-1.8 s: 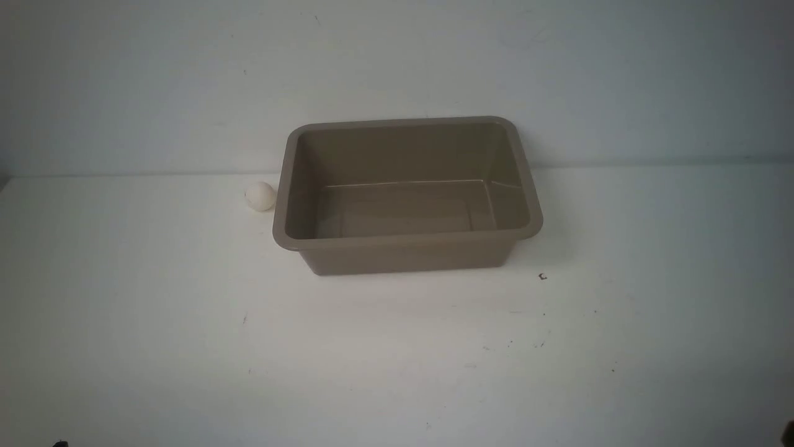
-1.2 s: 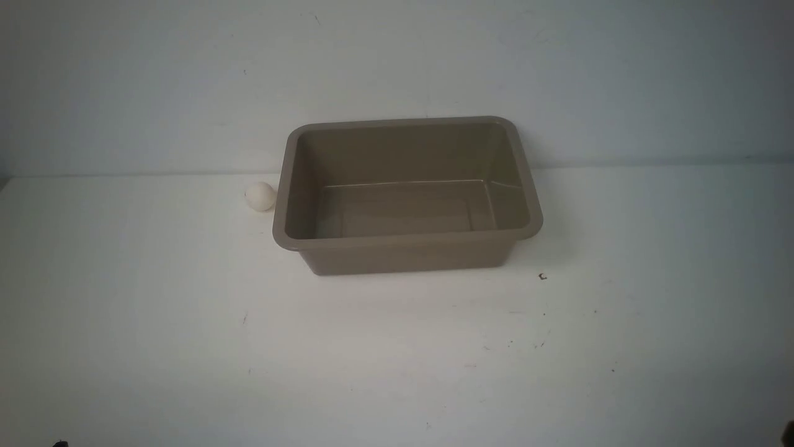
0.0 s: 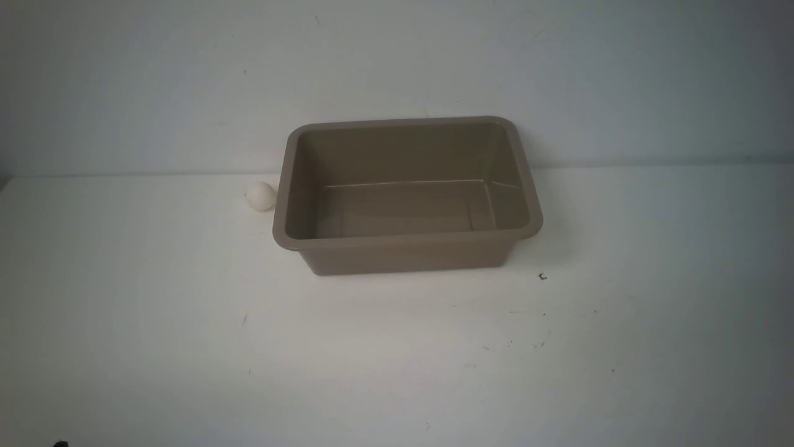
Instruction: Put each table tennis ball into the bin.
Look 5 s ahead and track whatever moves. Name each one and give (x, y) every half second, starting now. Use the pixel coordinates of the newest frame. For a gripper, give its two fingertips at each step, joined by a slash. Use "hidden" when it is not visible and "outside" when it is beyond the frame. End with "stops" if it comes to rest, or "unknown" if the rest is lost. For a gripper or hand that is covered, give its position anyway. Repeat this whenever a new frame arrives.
robot's right gripper: outside outside (783, 301)/outside (717, 290)/(760, 266) (639, 249)/(674, 239) (641, 212)/(666, 193) (624, 211)/(645, 184) (596, 213)/(614, 187) (552, 223)/(565, 195) (539, 229)/(551, 202) (527, 228)/(540, 202)

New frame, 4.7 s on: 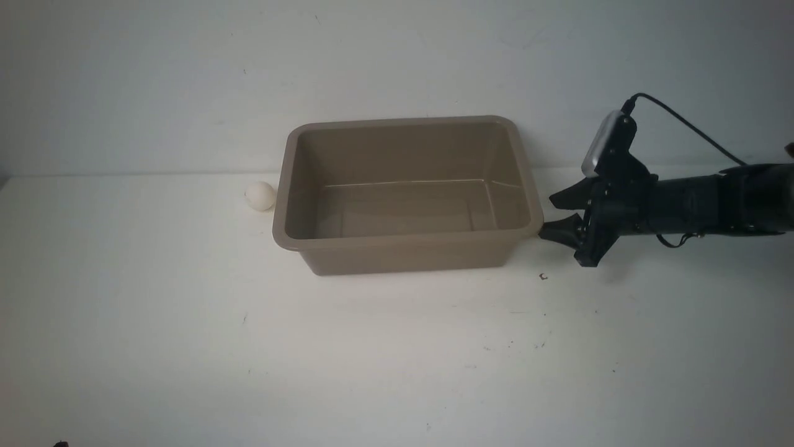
white table tennis ball: hidden hidden hidden hidden hidden hidden (568, 170) (524, 189) (479, 207) (474, 181) (478, 176)
robot's right gripper: (539, 228)/(551, 202) (523, 225)/(536, 198) (523, 229)/(536, 202) (519, 231)/(532, 205) (515, 228)/(528, 202) (522, 211)/(533, 187) (563, 185)/(575, 161) (493, 183)/(502, 156) (516, 166)/(537, 129) (566, 189)/(582, 158) (548, 204)/(564, 176)

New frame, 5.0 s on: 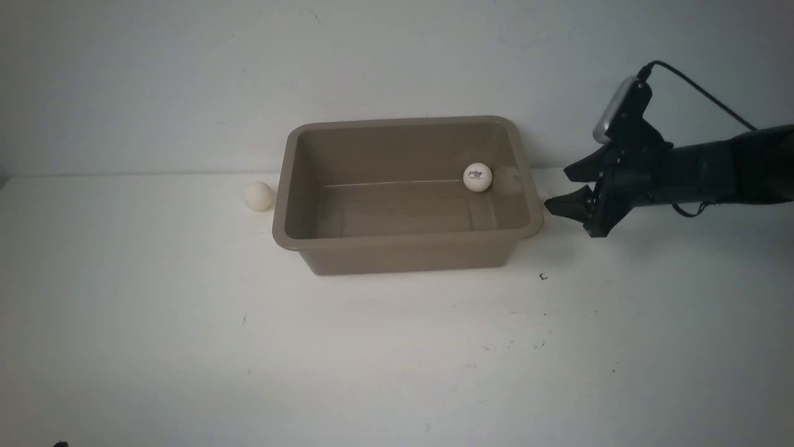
white table tennis ball: hidden hidden hidden (547, 165) (512, 141) (447, 193) (419, 210) (404, 198) (404, 196) (411, 210) (417, 222)
robot's right gripper: (548, 204)/(564, 176) (536, 220)/(552, 193) (529, 210)/(545, 186) (536, 186)/(549, 169) (499, 131)/(508, 112) (461, 175)/(481, 147) (650, 26)/outside outside (768, 19)/outside outside (765, 101)/outside

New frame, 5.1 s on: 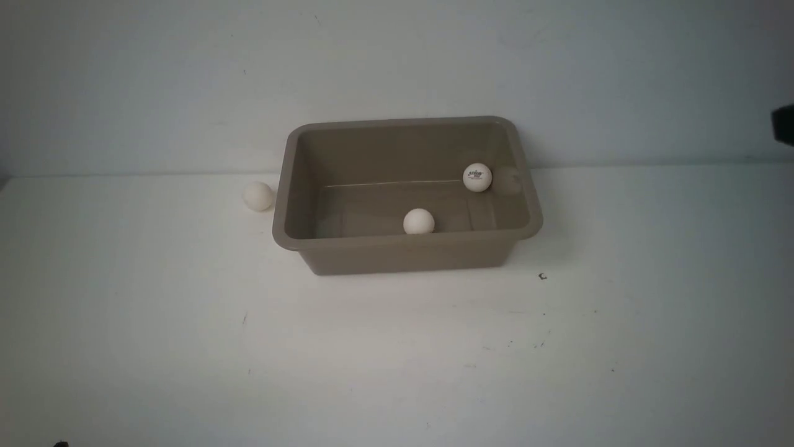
white table tennis ball: (418, 223) (412, 232) (401, 230) (394, 227) stops
robot's right gripper: (778, 115)/outside outside outside outside outside outside outside outside outside stops

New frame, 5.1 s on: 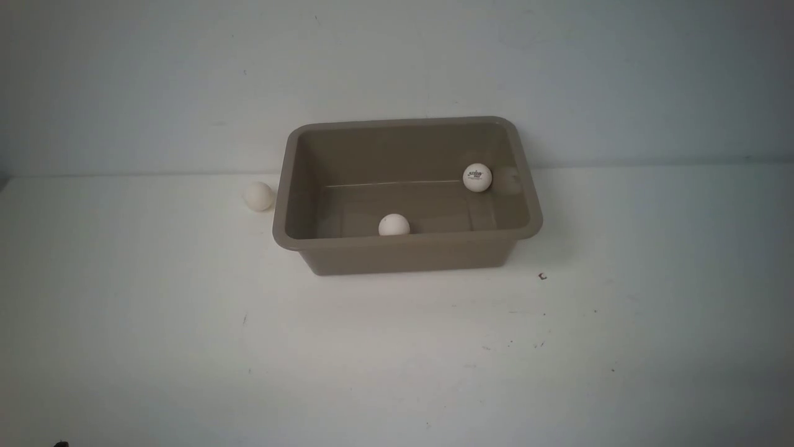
robot's left gripper: outside outside outside outside/(58, 435) (8, 419)/(59, 398) (18, 417)/(61, 394) (9, 352)/(83, 364) (11, 242)/(85, 271) (156, 184)/(188, 214) (141, 138)/(177, 166) (195, 159)/(230, 170)

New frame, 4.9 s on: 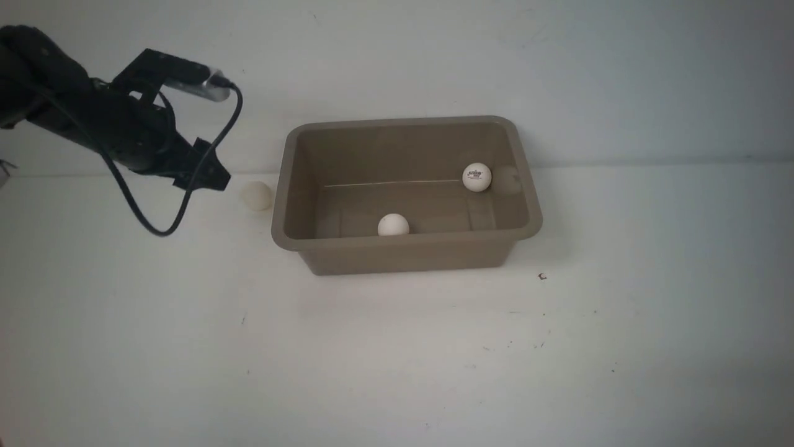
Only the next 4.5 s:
white table tennis ball: (393, 228) (393, 228) (393, 228) (397, 228) (404, 228) (404, 228) (404, 228) (411, 230) (415, 231) (418, 230)
white table tennis ball: (258, 196) (258, 196) (258, 196) hidden hidden (351, 139) (368, 231) (379, 228) (385, 226) (388, 225)
robot's left gripper: (187, 166)/(223, 180) (201, 158)/(235, 168) (233, 187)/(265, 198) (255, 194)/(277, 202) (222, 154)/(244, 165) (350, 144)/(365, 159) (321, 155)/(342, 181) (217, 173)/(227, 201) (270, 213)/(276, 240) (293, 226)/(302, 250)

